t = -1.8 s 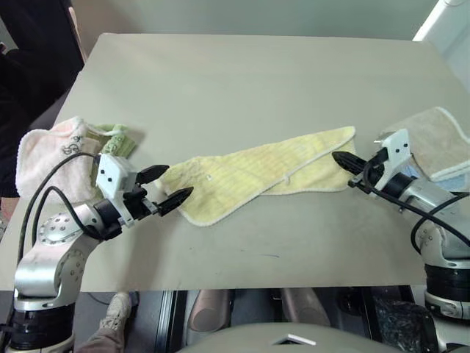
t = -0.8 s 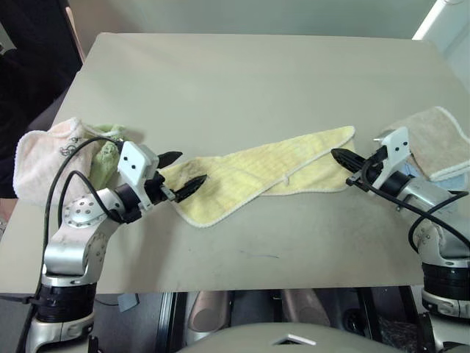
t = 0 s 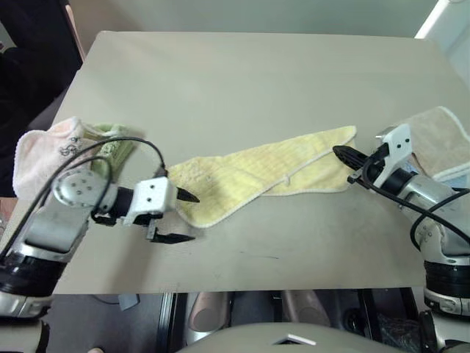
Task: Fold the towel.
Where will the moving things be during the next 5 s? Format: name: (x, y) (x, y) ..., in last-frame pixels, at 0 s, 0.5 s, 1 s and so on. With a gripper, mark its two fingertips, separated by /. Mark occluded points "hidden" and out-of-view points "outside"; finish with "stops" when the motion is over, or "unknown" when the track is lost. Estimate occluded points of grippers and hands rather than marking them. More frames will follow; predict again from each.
yellow towel: (260, 173) (260, 173) (260, 173) (262, 170) (264, 169) (264, 169) (264, 143) (253, 87) (259, 131) (249, 156) (251, 158)
left gripper: (200, 201)/(195, 238) (202, 211)/(200, 231) (205, 220)/(205, 223) (201, 207)/(201, 210) (199, 203)/(199, 206) (199, 202)/(199, 205) (182, 114)/(183, 117) (142, 41)/(143, 45) (137, 125)/(137, 127) (135, 137)/(135, 139) (149, 138)/(153, 143)
right gripper: (335, 146)/(333, 148) (334, 147)/(332, 149) (333, 149)/(331, 150) (343, 130)/(333, 150) (350, 118)/(342, 149) (349, 129)/(348, 144) (367, 104)/(366, 108) (394, 72)/(394, 75) (384, 155)/(382, 159) (365, 158)/(363, 161) (349, 136)/(346, 142)

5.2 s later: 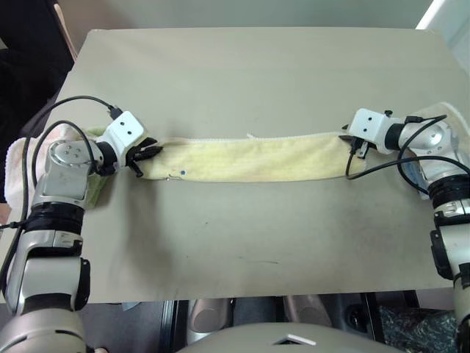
yellow towel: (253, 158) (253, 158) (250, 157) (250, 157) (264, 156) (269, 154) (248, 155) (247, 156) (247, 156) (249, 154) (251, 154)
left gripper: (156, 140)/(163, 148) (134, 100)/(156, 113) (184, 101)/(203, 118) (196, 106)/(214, 123) (198, 117)/(215, 134) (200, 125)/(218, 141) (204, 130)/(221, 145) (189, 138)/(208, 147) (185, 168)/(197, 164) (176, 163)/(181, 160) (176, 168)/(180, 151)
right gripper: (342, 128)/(339, 136) (394, 105)/(371, 127) (344, 173)/(342, 168) (334, 170)/(326, 148) (357, 163)/(351, 152) (352, 138)/(349, 134) (284, 144)/(279, 147) (293, 124)/(277, 138) (287, 144)/(281, 148) (284, 123)/(281, 124) (286, 126)/(284, 128)

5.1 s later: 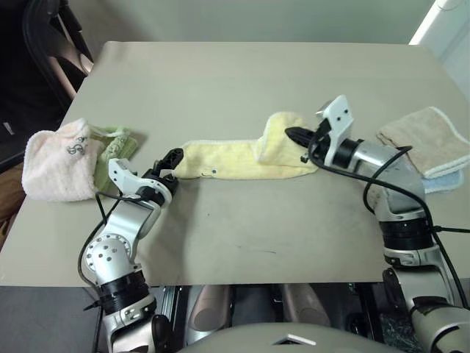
yellow towel: (252, 154) (253, 156) (253, 156) (252, 155) (248, 151) (272, 152) (274, 155) (272, 156) stops
left gripper: (176, 171)/(181, 149) (178, 168)/(183, 150) (182, 160)/(185, 156) (181, 160)/(183, 157) (188, 115)/(190, 113) (299, 143)/(301, 144) (289, 141)/(314, 152) (268, 146)/(283, 152) (253, 153)/(255, 154) (239, 126)/(241, 127) (224, 130)/(225, 132)
right gripper: (287, 129)/(285, 130) (297, 133)/(280, 149) (316, 93)/(291, 113) (320, 93)/(295, 113) (330, 98)/(305, 115) (344, 96)/(316, 110) (350, 100)/(322, 114) (308, 130)/(293, 138) (274, 157)/(272, 158) (296, 144)/(290, 146) (311, 153)/(293, 155)

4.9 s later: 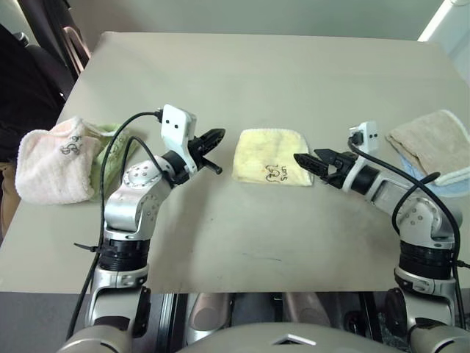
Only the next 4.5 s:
yellow towel: (269, 157) (269, 157) (259, 155) (259, 154) (356, 79) (439, 118) (441, 119) stops
left gripper: (223, 129)/(225, 131) (227, 134)/(228, 135) (233, 137)/(234, 138) (233, 138)/(234, 139) (234, 139)/(236, 140) (243, 140)/(245, 142) (244, 140)/(246, 142) (245, 140)/(247, 142) (259, 142)/(261, 144) (223, 147)/(225, 149)
right gripper: (314, 150)/(294, 154) (297, 165)/(290, 160) (270, 169)/(263, 163) (274, 166)/(272, 163) (368, 90)/(366, 87) (453, 124)/(455, 120) (448, 128)/(450, 122) (444, 132)/(446, 124) (468, 121)/(455, 110) (332, 141)/(304, 154)

